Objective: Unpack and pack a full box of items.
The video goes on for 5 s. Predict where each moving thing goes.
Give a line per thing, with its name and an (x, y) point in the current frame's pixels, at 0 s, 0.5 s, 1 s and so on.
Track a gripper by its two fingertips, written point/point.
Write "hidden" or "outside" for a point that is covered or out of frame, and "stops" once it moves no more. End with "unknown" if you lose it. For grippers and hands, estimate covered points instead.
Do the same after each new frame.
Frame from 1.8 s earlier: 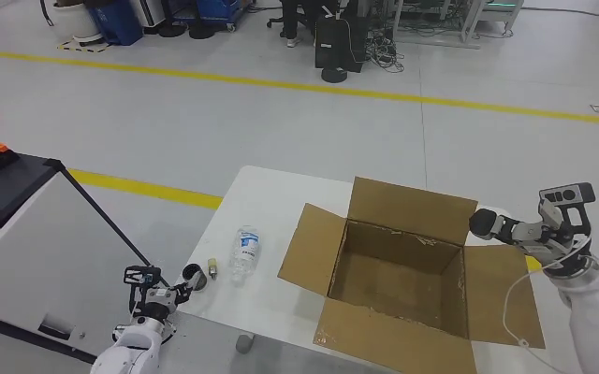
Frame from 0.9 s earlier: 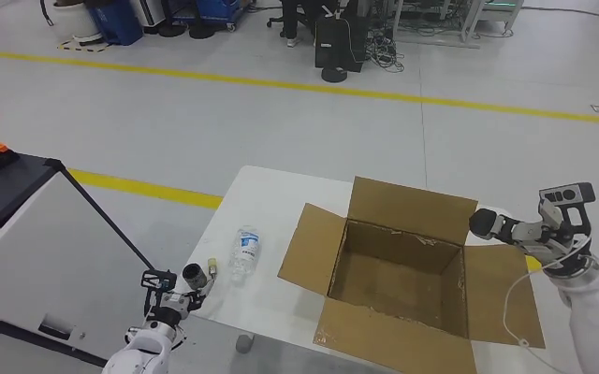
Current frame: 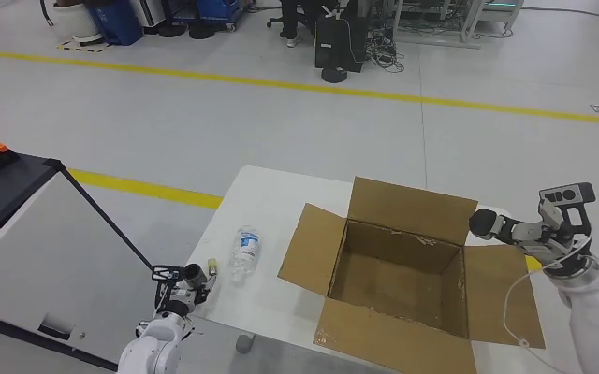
dark metal cylinder: (195, 277) (195, 277) (195, 277) (197, 276) (204, 272) (221, 273) (232, 277) (232, 277) (268, 275) (304, 276) (322, 277)
left gripper: (184, 277)/(215, 276) (183, 275)/(214, 275) (182, 274)/(213, 275) (184, 271)/(215, 275) (191, 265)/(222, 274) (208, 261)/(237, 278) (221, 263)/(249, 284) (221, 263)/(249, 284) (260, 259)/(280, 288) (301, 258)/(313, 292) (321, 259)/(330, 294)

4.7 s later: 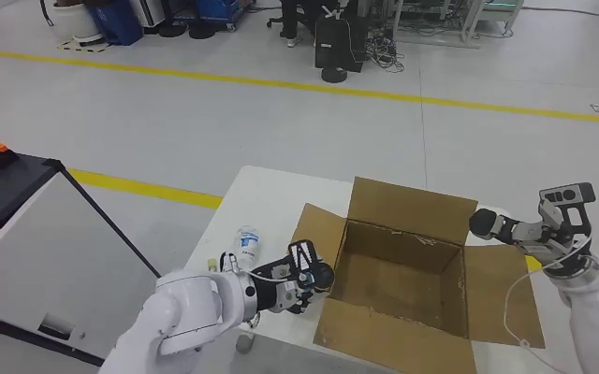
dark metal cylinder: (319, 278) (324, 277) (344, 280) (386, 296) (405, 281) (406, 264) (402, 260) (395, 266) (389, 271) (390, 272) (381, 271)
left gripper: (318, 259)/(327, 295) (323, 259)/(332, 294) (345, 260)/(353, 298) (390, 276)/(390, 317) (408, 263)/(409, 303) (406, 248)/(413, 284) (400, 244)/(411, 277) (393, 248)/(405, 279) (387, 256)/(401, 275) (387, 258)/(404, 274) (374, 263)/(393, 273)

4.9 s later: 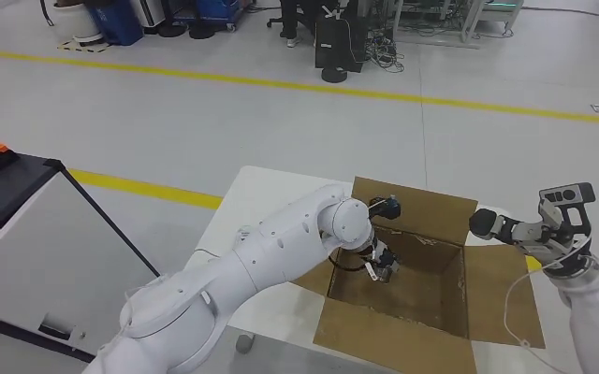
dark metal cylinder: (384, 269) (370, 280) (364, 280) stops
left gripper: (377, 260)/(397, 270) (360, 273)/(380, 282) (354, 275)/(375, 281) (345, 271)/(383, 276) (363, 255)/(403, 263) (385, 235)/(419, 243) (348, 247)/(377, 251) (333, 252)/(360, 256) (296, 243)/(322, 242) (250, 234)/(277, 228) (203, 242)/(231, 231)

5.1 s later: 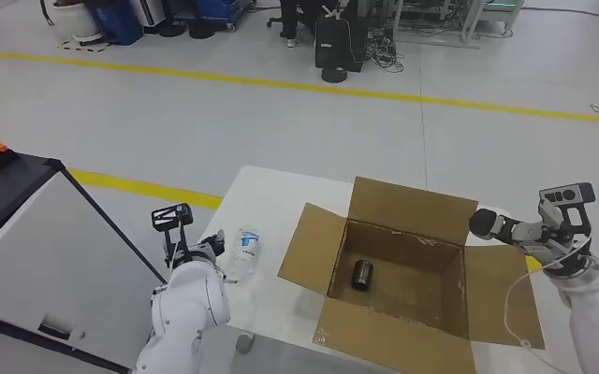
left gripper: (194, 243)/(222, 232) (197, 243)/(225, 232) (210, 243)/(237, 234) (204, 246)/(233, 237) (194, 247)/(228, 241) (180, 250)/(220, 249) (185, 258)/(221, 257) (192, 263)/(223, 262) (197, 266)/(222, 265) (202, 267)/(220, 267) (206, 266)/(218, 267)

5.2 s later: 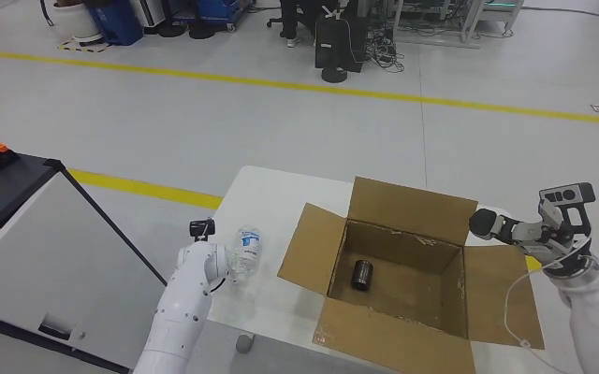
small brass and steel fitting: hidden hidden hidden (224, 252) (230, 248) (254, 241) (284, 239) (299, 240) (315, 248) (356, 257) (383, 261)
left gripper: (206, 266)/(218, 266) (202, 262)/(214, 264) (209, 252)/(221, 255) (215, 242)/(228, 246) (224, 234)/(236, 238) (250, 226)/(262, 230) (282, 224)/(293, 228) (299, 225)/(310, 229) (316, 231)/(326, 237) (358, 240)/(367, 247) (385, 246)/(395, 252)

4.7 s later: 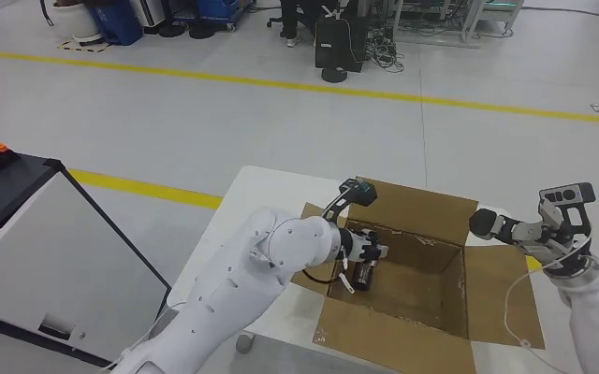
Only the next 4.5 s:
small brass and steel fitting: (376, 260) (387, 262) (395, 268) (402, 270) (401, 274) hidden hidden hidden (385, 285) (385, 285)
left gripper: (378, 244)/(387, 251) (390, 247)/(399, 253) (399, 252)/(409, 258) (404, 255)/(414, 260) (402, 261)/(413, 266) (395, 266)/(412, 272) (386, 271)/(411, 277) (378, 275)/(410, 282) (398, 248)/(425, 256) (366, 235)/(392, 239)

